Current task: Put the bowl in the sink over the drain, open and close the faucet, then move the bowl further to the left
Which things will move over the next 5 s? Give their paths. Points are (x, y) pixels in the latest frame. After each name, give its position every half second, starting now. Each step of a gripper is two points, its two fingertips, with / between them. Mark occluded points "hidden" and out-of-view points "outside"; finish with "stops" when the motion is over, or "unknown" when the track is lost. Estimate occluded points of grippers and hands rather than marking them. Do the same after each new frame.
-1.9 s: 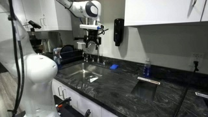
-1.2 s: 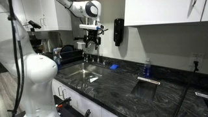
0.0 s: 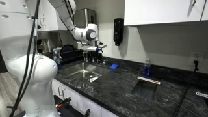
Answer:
gripper: (99, 63)/(92, 62) (97, 68)/(90, 66) (96, 69)/(89, 67) (94, 73)/(87, 71) (92, 76)/(86, 73) (91, 77)/(86, 75) (93, 77)/(88, 75) stops

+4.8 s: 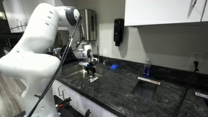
gripper: (94, 76)/(89, 74) (93, 76)/(89, 75) (93, 76)/(88, 74) (93, 76)/(88, 74) (93, 76)/(88, 74) (94, 74)/(89, 72) (104, 65)/(100, 63) (99, 68)/(94, 66) (99, 73)/(94, 71) (97, 77)/(93, 75) (95, 79)/(91, 77)

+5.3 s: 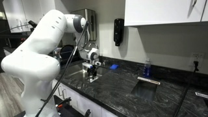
white bowl: (94, 81) (94, 81) (94, 81) (95, 80) (95, 78) (93, 77) (91, 76) stops
gripper: (93, 79)/(89, 76) (94, 79)/(90, 77) (95, 81)/(91, 79) (94, 80)/(92, 79) (93, 77)/(93, 77) (90, 76)/(89, 75) (87, 74)/(86, 74) (85, 74)/(85, 74) (85, 75)/(85, 75) (88, 74)/(85, 74) (89, 73)/(83, 73)

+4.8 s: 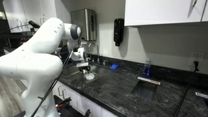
gripper: (88, 73)/(83, 74) (89, 72)/(82, 73) (89, 70)/(83, 71) (93, 70)/(87, 70) (96, 69)/(91, 68) (99, 68)/(94, 67) (99, 67)/(94, 66) (105, 64)/(99, 63) (106, 62)/(100, 63) stops

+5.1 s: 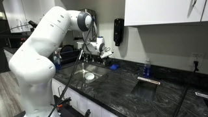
gripper: (106, 61)/(101, 64) (107, 58)/(102, 61) (108, 57)/(103, 61) (108, 58)/(104, 62) (106, 58)/(103, 62) (108, 58)/(106, 62) (109, 58)/(107, 63) (109, 60)/(108, 62) stops

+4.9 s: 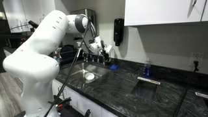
gripper: (108, 60)/(108, 61) (108, 61)/(108, 61) (105, 59)/(105, 60) (104, 58)/(103, 59) (108, 57)/(106, 60) (109, 56)/(106, 60) (110, 58)/(107, 61) (110, 59)/(110, 60) stops

